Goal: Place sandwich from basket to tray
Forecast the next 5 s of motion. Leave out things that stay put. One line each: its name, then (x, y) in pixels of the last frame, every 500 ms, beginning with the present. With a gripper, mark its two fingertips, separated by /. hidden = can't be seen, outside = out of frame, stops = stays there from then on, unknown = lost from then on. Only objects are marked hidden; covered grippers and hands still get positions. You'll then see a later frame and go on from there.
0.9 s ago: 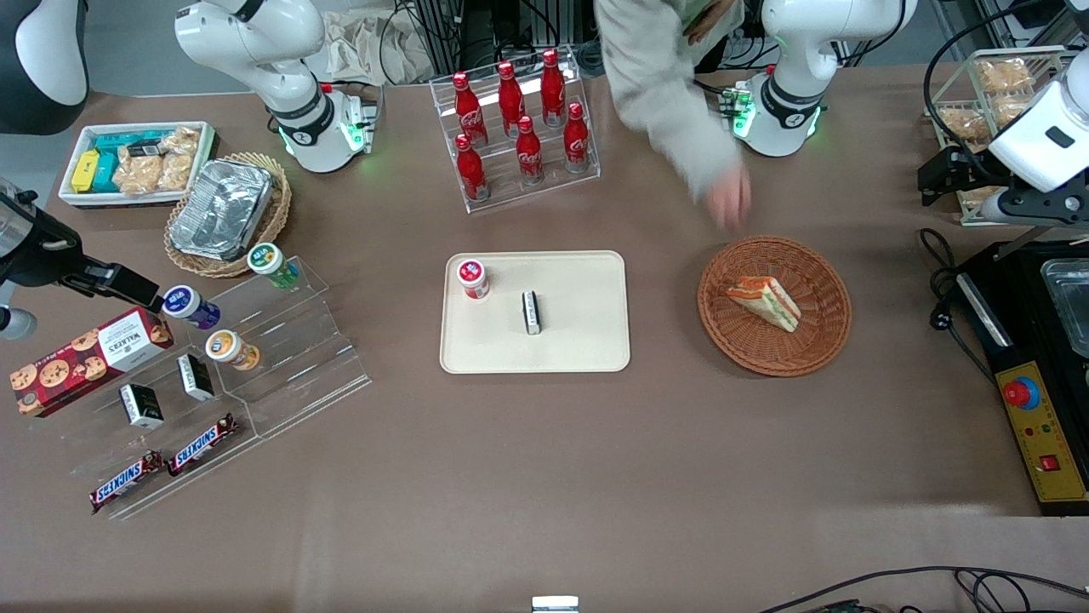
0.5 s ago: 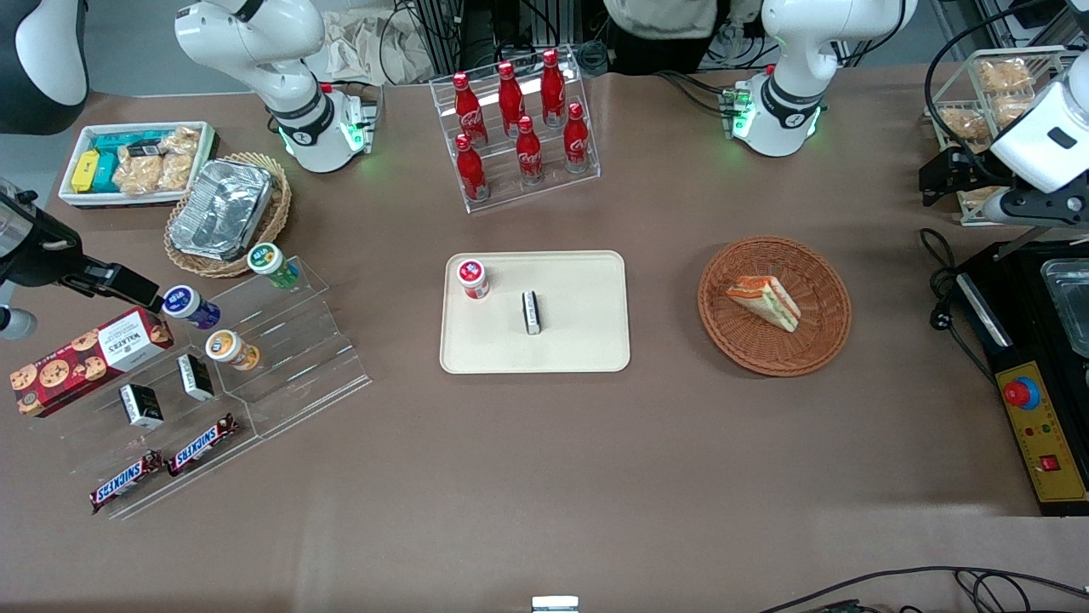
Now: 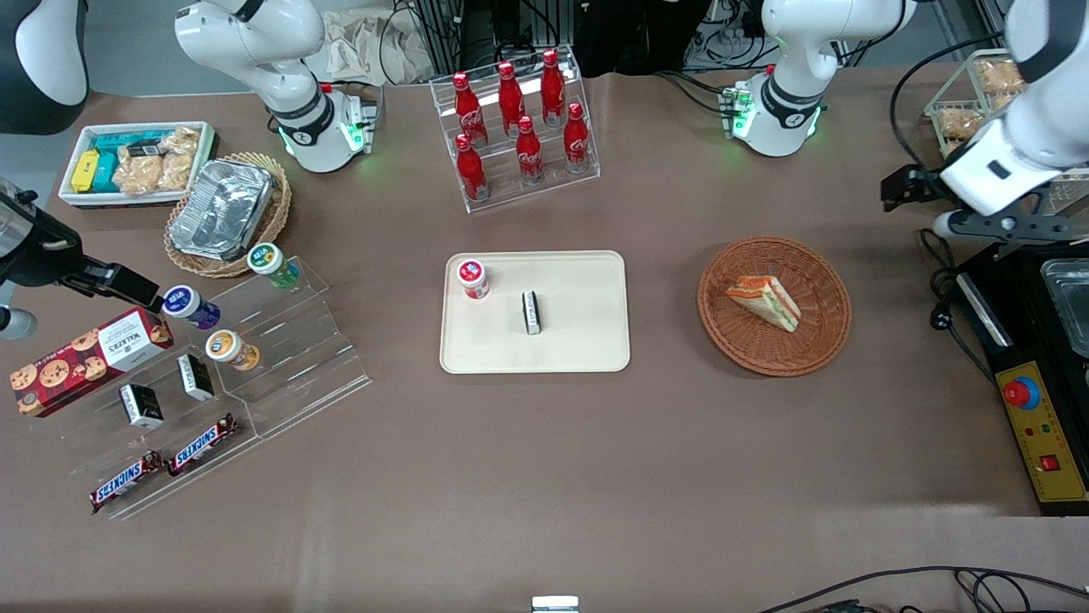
wrapped triangular sandwich: (766, 301) (766, 301) (766, 301) (766, 301) (766, 301) (766, 301) (766, 301) (766, 304) (772, 303) (803, 278) (852, 255)
gripper: (888, 206)/(952, 210) (839, 215)/(893, 211) (803, 243)/(849, 227) (761, 297)/(795, 268) (753, 312)/(784, 281) (754, 308)/(783, 278) (754, 309)/(778, 280) (759, 304)/(769, 292) (764, 304)/(769, 299) (801, 271)/(807, 265) (859, 247)/(868, 243)

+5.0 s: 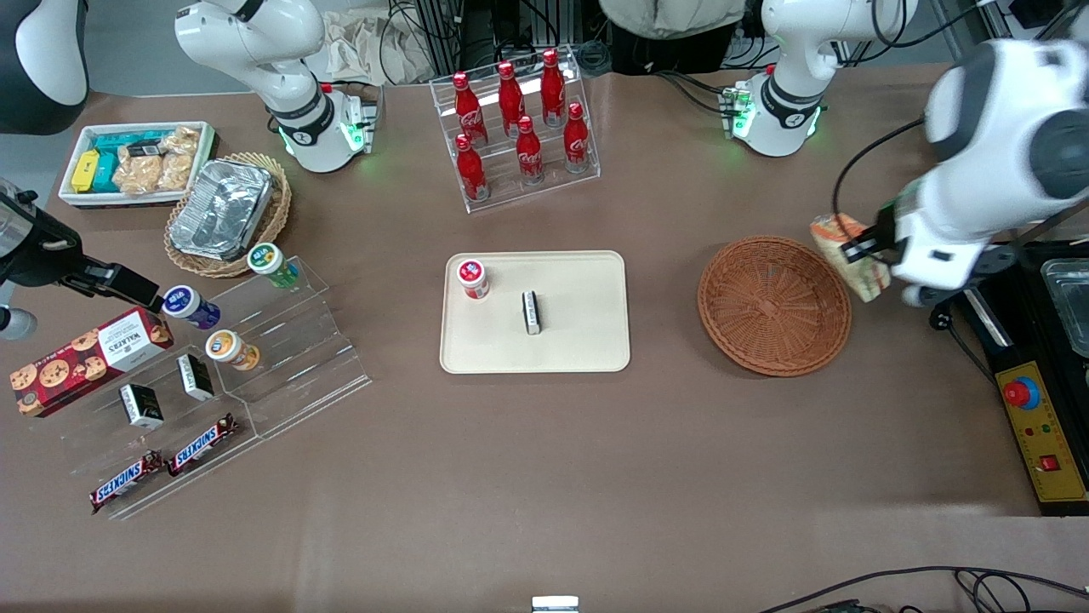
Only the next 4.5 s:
wrapped triangular sandwich: (851, 255) (874, 244) (820, 254) (758, 268) (665, 299) (605, 321) (599, 332) stops
gripper: (854, 250)/(862, 245) (879, 235)/(888, 232) (819, 236)/(829, 233) (753, 248)/(763, 245) (651, 279)/(659, 278) (597, 302)/(605, 302) (593, 315)/(604, 315) (624, 312)/(670, 307) (754, 308)/(811, 301) (864, 281)/(928, 272)

